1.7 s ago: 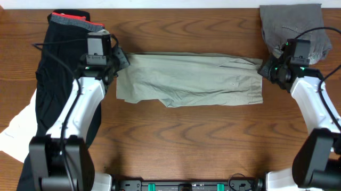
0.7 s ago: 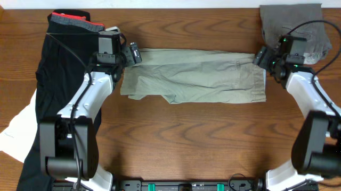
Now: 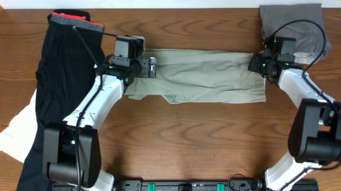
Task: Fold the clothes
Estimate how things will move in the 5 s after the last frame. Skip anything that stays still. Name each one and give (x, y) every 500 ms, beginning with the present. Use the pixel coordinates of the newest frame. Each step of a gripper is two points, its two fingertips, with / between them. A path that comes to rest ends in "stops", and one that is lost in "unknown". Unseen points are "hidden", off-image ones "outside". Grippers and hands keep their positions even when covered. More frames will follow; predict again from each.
khaki shorts: (192, 75) (194, 74) (194, 73) (194, 73) (194, 73) (188, 71) (179, 71) stops
robot's left gripper: (131, 61)/(154, 64) (132, 62)/(155, 65) (137, 60)/(158, 64) (137, 52)/(159, 56) (111, 52)/(136, 53) (99, 65)/(123, 63) (105, 79)/(128, 75) (107, 87)/(129, 81) (107, 84)/(129, 79) (111, 84)/(128, 79) (126, 82)/(127, 82)
robot's right gripper: (253, 59)/(253, 59) (254, 42)/(254, 42) (247, 52)/(251, 53) (240, 54)/(247, 55) (235, 70)/(242, 71) (222, 67)/(228, 67) (213, 66)/(221, 65) (220, 63)/(226, 62) stops

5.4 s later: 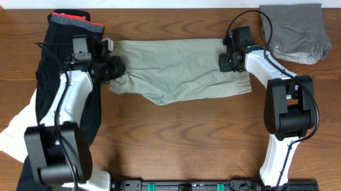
khaki shorts: (180, 69) (189, 68) (202, 68) (200, 69) (198, 69) (195, 69) (170, 72) (163, 71) (160, 71) (168, 71) (181, 69)
robot's left gripper: (124, 67)/(124, 67) (151, 50)/(151, 50) (189, 49)/(190, 49) (197, 61)/(197, 61) (167, 70)/(168, 70) (144, 66)/(145, 66) (117, 62)/(117, 62) (112, 57)/(112, 57) (112, 53)/(113, 53) (132, 50)/(132, 50) (185, 53)/(186, 53)
robot's right gripper: (222, 65)/(227, 65) (222, 65)/(227, 65) (223, 65)/(228, 65) (224, 65)/(227, 65) (236, 61)/(236, 61) (233, 64)/(233, 64) (231, 64)/(231, 64) (224, 61)/(224, 61) (219, 66)/(219, 66) stops

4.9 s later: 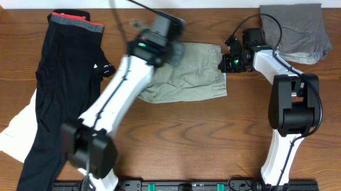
khaki shorts: (179, 70) (191, 67) (191, 69) (191, 70) stops
robot's left gripper: (175, 49)/(175, 49) (208, 64)/(209, 65) (209, 60)/(230, 73) (175, 33)/(201, 42) (116, 32)/(146, 34) (109, 34)/(139, 34) stops
robot's right gripper: (219, 68)/(219, 68) (219, 68)/(219, 68) (219, 68)/(219, 68) (220, 69)/(220, 69) (231, 56)/(239, 57) (202, 73)/(215, 72) (209, 77)/(209, 77) (223, 89)/(223, 89) (220, 88)/(230, 87) (210, 74)/(210, 74) (196, 90)/(196, 90)

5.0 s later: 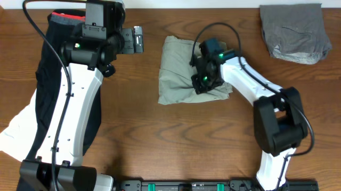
khaki shorts: (193, 71) (193, 72) (193, 72) (193, 72) (193, 72) (180, 75) (180, 75) (190, 74) (202, 73) (204, 73) (200, 73)
robot's right gripper: (196, 90)/(196, 90) (198, 90)/(199, 90) (217, 71)/(229, 70) (217, 72)/(232, 73) (214, 70)/(227, 71) (209, 78)/(210, 78) (209, 77)/(209, 77) (225, 73)/(225, 73) (231, 73)/(237, 75) (227, 75)/(240, 79) (220, 72)/(229, 75)

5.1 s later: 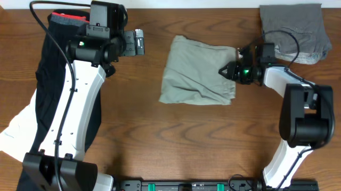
khaki shorts: (199, 73) (189, 75) (196, 66) (219, 40) (226, 9) (247, 3) (272, 2) (286, 5) (291, 11) (295, 18) (298, 23)
robot's right gripper: (219, 74)/(224, 76) (215, 78)/(215, 78) (220, 61)/(220, 61) (239, 14)/(239, 14) outside outside outside outside outside (313, 13)/(314, 16) (306, 44)/(310, 52)

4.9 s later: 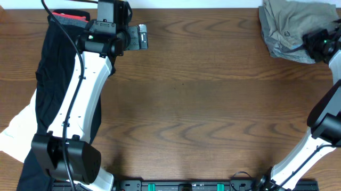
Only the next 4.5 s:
khaki shorts: (298, 23) (299, 23) (297, 24) (299, 28) (302, 31) (302, 31) (300, 31) stops
robot's right gripper: (306, 38)/(309, 46) (310, 48)/(319, 55) (302, 4)/(331, 1) (302, 28)/(323, 30) (304, 53)/(324, 59) (314, 24)/(330, 25) (306, 10)/(311, 10) (282, 18)/(285, 19) (279, 18)/(282, 19) (319, 22)/(322, 23)

